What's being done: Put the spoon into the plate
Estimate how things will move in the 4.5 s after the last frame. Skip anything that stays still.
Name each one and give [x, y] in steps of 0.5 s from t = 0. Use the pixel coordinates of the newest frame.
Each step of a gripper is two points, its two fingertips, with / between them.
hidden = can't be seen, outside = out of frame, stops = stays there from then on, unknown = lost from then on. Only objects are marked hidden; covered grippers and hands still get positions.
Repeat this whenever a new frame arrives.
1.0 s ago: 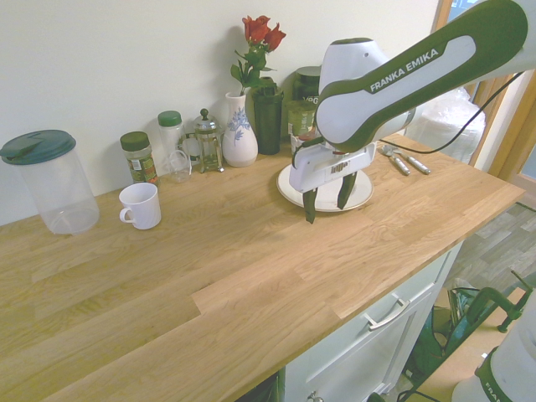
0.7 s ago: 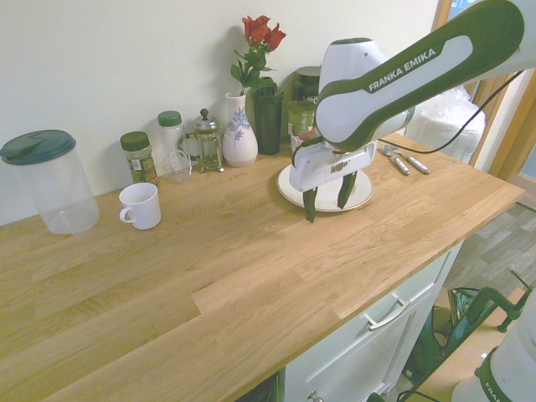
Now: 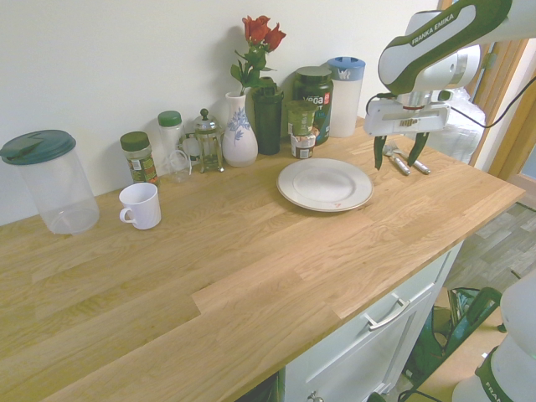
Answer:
metal spoon: [395, 160] [395, 160] [395, 160] [394, 159] [393, 159] [388, 150] [349, 140] [323, 180] [323, 185] [323, 188]
gripper: [410, 163]/[381, 166] [416, 164]/[388, 166] [412, 166]/[387, 168] [405, 167]/[391, 168] [402, 167]/[395, 167] [400, 157]/[399, 157] [347, 155]/[346, 156] [337, 186]/[336, 186] [337, 194]/[336, 194] [340, 179]/[336, 181]

